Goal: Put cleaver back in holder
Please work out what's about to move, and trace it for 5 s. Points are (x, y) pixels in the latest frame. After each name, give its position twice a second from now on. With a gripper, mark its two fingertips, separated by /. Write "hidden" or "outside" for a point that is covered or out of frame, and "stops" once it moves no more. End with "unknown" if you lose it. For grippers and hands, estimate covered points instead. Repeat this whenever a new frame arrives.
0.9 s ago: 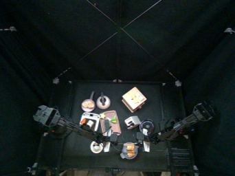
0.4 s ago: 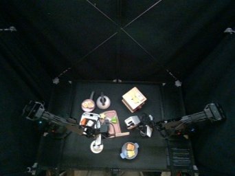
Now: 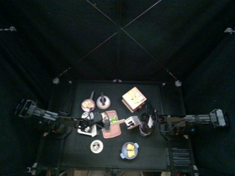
toy cleaver: (117, 122) (119, 121) (122, 121) (124, 121) (125, 119) (125, 120) (126, 120) (126, 121) (128, 122) (130, 122) (132, 123)
robot's left gripper: (105, 124)/(105, 127) (107, 122)/(108, 125) (113, 120)/(114, 123) (115, 121)/(116, 124) (116, 119)/(117, 122) (116, 119)/(117, 122) (116, 120)/(117, 123) (116, 121)/(117, 124) (118, 120)/(119, 123) (122, 118)/(123, 121) (126, 118)/(127, 121)
robot's right gripper: (138, 119)/(140, 115) (138, 118)/(138, 117) (138, 116)/(138, 116) (137, 117)/(137, 116) (136, 117)/(136, 117) (136, 117)/(136, 117) (137, 117)/(137, 117) stops

